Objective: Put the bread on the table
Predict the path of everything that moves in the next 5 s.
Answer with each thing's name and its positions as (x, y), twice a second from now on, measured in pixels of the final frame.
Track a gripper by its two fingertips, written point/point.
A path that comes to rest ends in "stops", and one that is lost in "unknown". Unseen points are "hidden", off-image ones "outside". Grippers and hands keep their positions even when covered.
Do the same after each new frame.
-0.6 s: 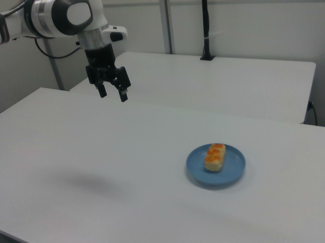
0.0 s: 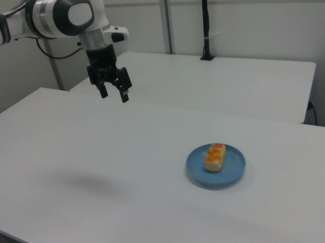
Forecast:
bread with orange top: (215, 157) (215, 157) (215, 157) (215, 157) (215, 157) (215, 157) (214, 156) (209, 149) (204, 143) (181, 140) (148, 141)
gripper: (125, 101)/(106, 98) (125, 101)/(106, 98) (132, 106)/(111, 104) (166, 119)/(142, 117) (203, 141)/(180, 137) (219, 150)/(197, 146) (226, 160)/(204, 156) (222, 160)/(210, 158) (221, 149)/(211, 147) (181, 138)/(173, 137) (154, 142)/(142, 141)

